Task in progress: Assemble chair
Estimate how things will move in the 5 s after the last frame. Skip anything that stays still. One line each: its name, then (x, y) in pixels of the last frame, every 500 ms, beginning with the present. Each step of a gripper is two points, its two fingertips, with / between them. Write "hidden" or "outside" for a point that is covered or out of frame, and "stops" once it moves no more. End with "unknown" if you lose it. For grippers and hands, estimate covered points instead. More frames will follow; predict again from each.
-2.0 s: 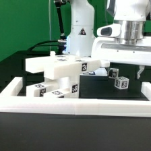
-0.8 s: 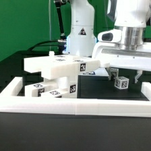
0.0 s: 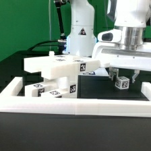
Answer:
white cube nut with markers: (122, 83) (122, 72) (116, 60) (103, 55) (92, 51) (84, 48) (76, 46) (69, 43) (64, 42) (60, 44) (56, 46)
white chair assembly: (61, 73) (61, 73) (61, 73) (59, 73) (57, 73) stops
gripper: (117, 81)/(130, 82) (120, 70)/(133, 72) (104, 57)/(117, 57) (101, 56)/(114, 56) (79, 45)/(93, 46) (80, 47)/(94, 48) (67, 44)/(82, 44) (62, 42)/(77, 43) (55, 41)/(72, 42) (51, 42)/(68, 43) (47, 44)/(64, 45)

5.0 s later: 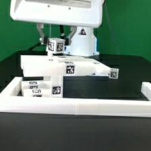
white cube nut with markers: (56, 46) (56, 42) (54, 44) (54, 45) (54, 45) (54, 45) (54, 47) (54, 49) (55, 50) stops
gripper: (47, 44)/(64, 45) (47, 41)/(64, 42) (45, 44)/(62, 45) (46, 43)/(62, 43) (48, 41)/(65, 40) (45, 45)/(62, 45) (47, 48)/(64, 48) stops

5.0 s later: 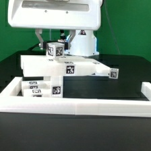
white cube nut with markers: (55, 50) (54, 50) (54, 51) (56, 53) (53, 53) (53, 53) (53, 53) (53, 53) (52, 53) stops
gripper: (47, 49)/(63, 49) (46, 49)/(63, 50) (46, 49)/(63, 49) (48, 52)/(65, 52) (44, 52)/(61, 52) (44, 52)/(61, 52) (45, 51)/(61, 53) (46, 51)/(61, 53) (49, 51)/(60, 53) (51, 51)/(61, 54) (46, 51)/(65, 55)

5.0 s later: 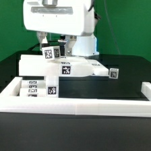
gripper: (46, 51)/(65, 55) (41, 51)/(68, 54) (47, 52)/(59, 53) (47, 52)/(59, 53) (49, 52)/(58, 54) (51, 52)/(58, 54) (54, 52)/(58, 54) (54, 52)/(62, 55) (48, 52)/(68, 55) (43, 52)/(68, 55) (38, 52)/(66, 54)

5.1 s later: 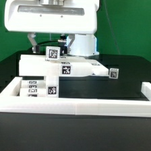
gripper: (38, 53)/(65, 54) (45, 53)/(58, 53) (46, 53)/(57, 54) (48, 53)/(57, 54) (50, 53)/(56, 54) (51, 53)/(57, 55) (42, 52)/(62, 55) (37, 52)/(64, 55) (39, 53)/(61, 54) (44, 53)/(56, 54) (45, 53)/(56, 54)

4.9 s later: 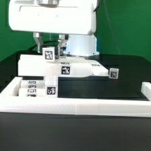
white cube nut with markers: (50, 54) (52, 54) (53, 55) (55, 55) (53, 56) stops
gripper: (45, 53)/(56, 54) (46, 53)/(55, 54) (49, 53)/(55, 54) (52, 53)/(55, 54) (52, 55)/(60, 57) (46, 55)/(66, 58) (42, 55)/(68, 57) (39, 55)/(67, 57) (47, 56)/(59, 57) (48, 56)/(59, 57) (49, 56)/(58, 57)

